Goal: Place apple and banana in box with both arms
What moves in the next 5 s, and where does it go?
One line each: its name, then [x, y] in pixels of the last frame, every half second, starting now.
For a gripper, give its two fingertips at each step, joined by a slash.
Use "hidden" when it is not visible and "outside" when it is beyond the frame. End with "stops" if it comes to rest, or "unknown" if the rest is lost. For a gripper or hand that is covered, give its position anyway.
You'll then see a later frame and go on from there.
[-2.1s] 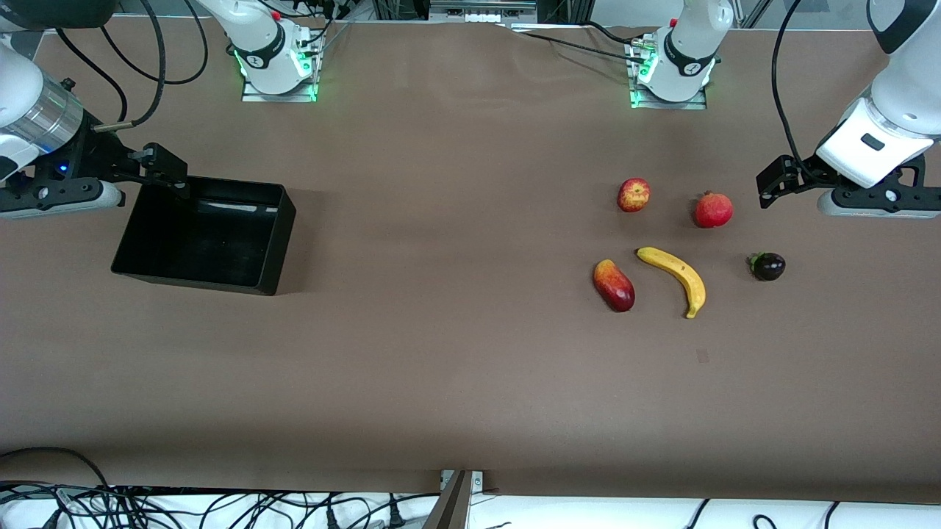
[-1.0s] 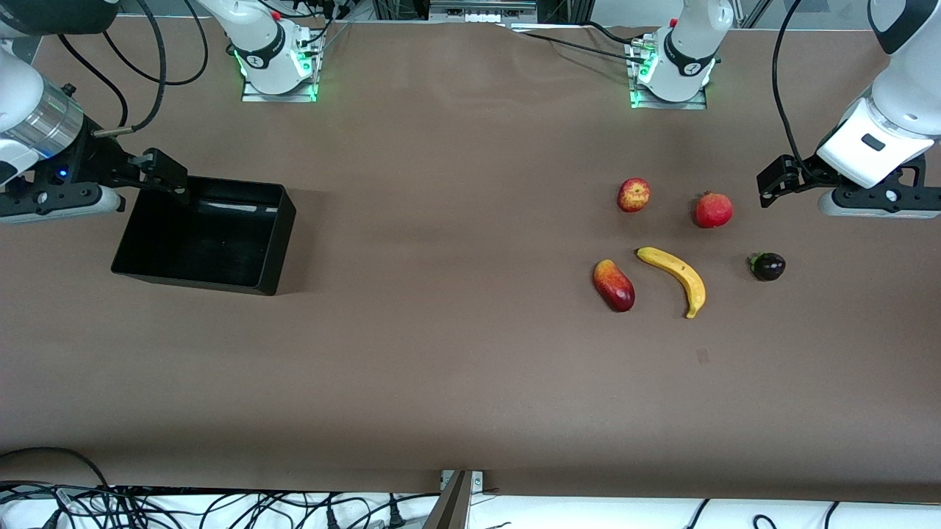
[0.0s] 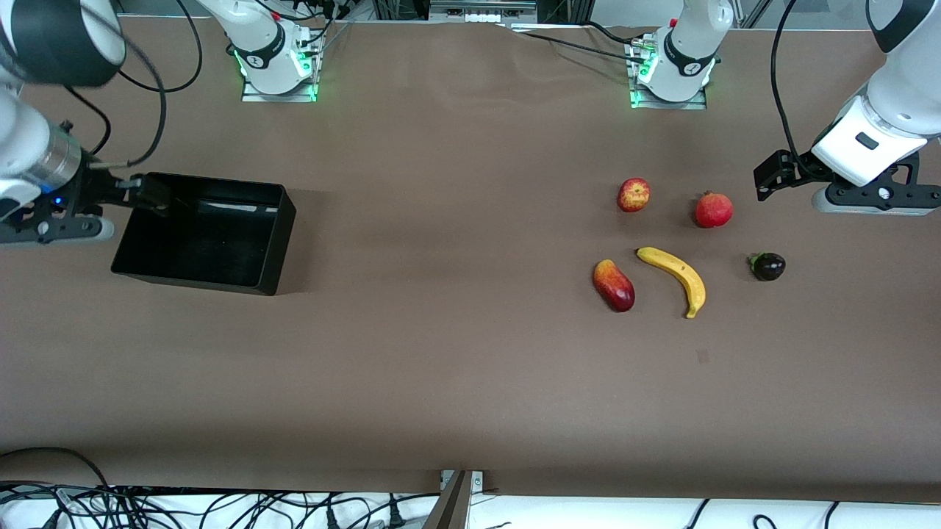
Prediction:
black box: [204, 234] [204, 234] [204, 234] [204, 234] [205, 238] [226, 252] [292, 271] [396, 274] [476, 273] [512, 263] [520, 260]
robot's right gripper: [104, 214]/[164, 210] [85, 228]/[139, 231] [94, 222]/[139, 228] [100, 205]/[140, 211] [127, 208]/[139, 210] [159, 233]/[162, 233] [208, 262]/[210, 262] [321, 267]/[323, 267] [411, 249]/[413, 249] [448, 241]/[450, 241] [446, 242]/[454, 242]

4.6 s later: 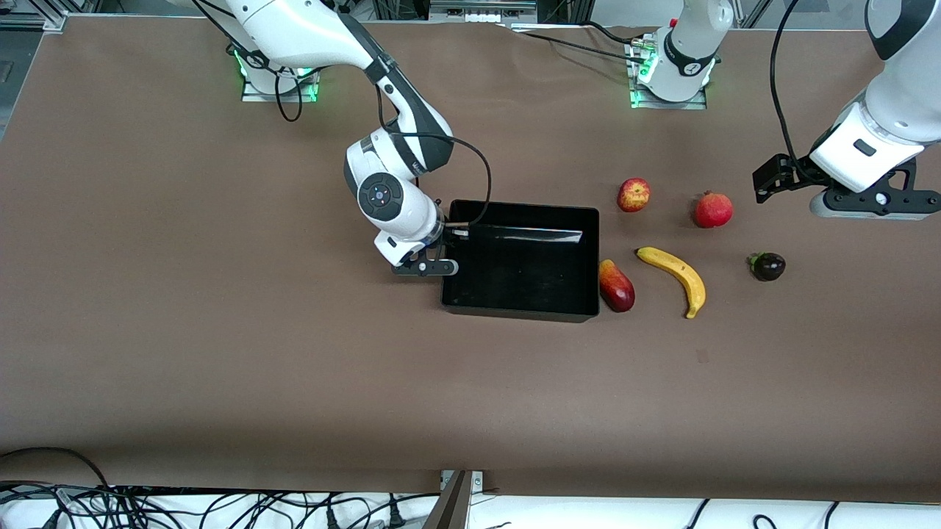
red-yellow apple: [634, 194] [634, 194] [634, 194] [634, 194] [634, 194] [634, 194] [634, 194] [634, 194] [632, 197] [611, 207] [589, 218]
robot's left gripper: [760, 198]/[820, 199] [751, 206]/[809, 207] [741, 231]/[796, 233] [712, 250]/[760, 248] [696, 268]/[738, 253] [671, 262]/[710, 249] [634, 228]/[673, 226] [627, 194]/[665, 195] [617, 197]/[652, 198] [617, 196]/[642, 197] [624, 213]/[654, 214]
robot's right gripper: [449, 240]/[451, 240] [443, 246]/[457, 246] [383, 268]/[426, 267] [254, 242]/[305, 239] [136, 192]/[192, 186] [129, 182]/[186, 175] stops

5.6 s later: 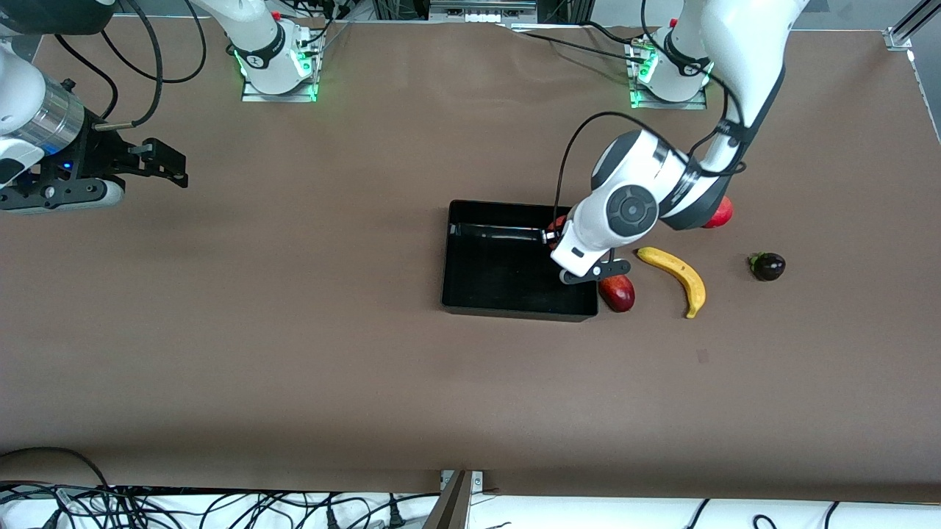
yellow banana: [676, 276] [676, 276] [676, 276] [676, 276] [676, 276] [676, 276] [676, 276] [675, 276] [633, 269] [571, 257] [519, 251]
robot's left gripper: [549, 239]/[576, 233] [542, 239]/[567, 234] [539, 238]/[571, 232] [557, 242]/[597, 233] [655, 283]/[695, 263] [671, 281]/[703, 258] [662, 283]/[690, 259] [664, 273]/[680, 260] [678, 279]/[689, 271] [605, 262]/[618, 252] [514, 240]/[528, 236]

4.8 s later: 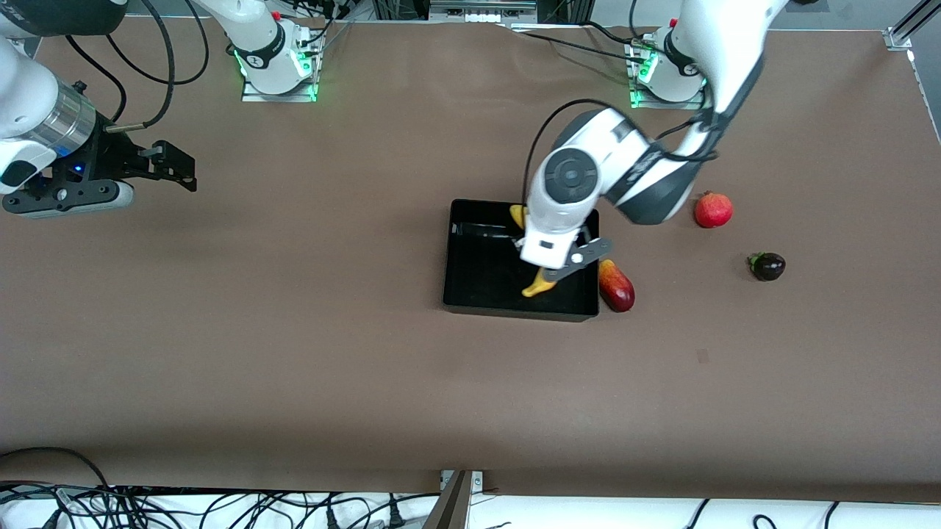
yellow banana: [538, 251] [507, 252] [500, 257] [498, 264] stops
robot's left gripper: [534, 245]/[547, 237] [505, 246]/[519, 244] [501, 254]/[514, 252] [493, 260]/[524, 256] [531, 274]/[575, 267] [592, 275]/[641, 271] [668, 251]/[725, 255] [770, 201]/[836, 203] [800, 200]/[866, 199] [814, 197]/[879, 195] [815, 194]/[879, 192]

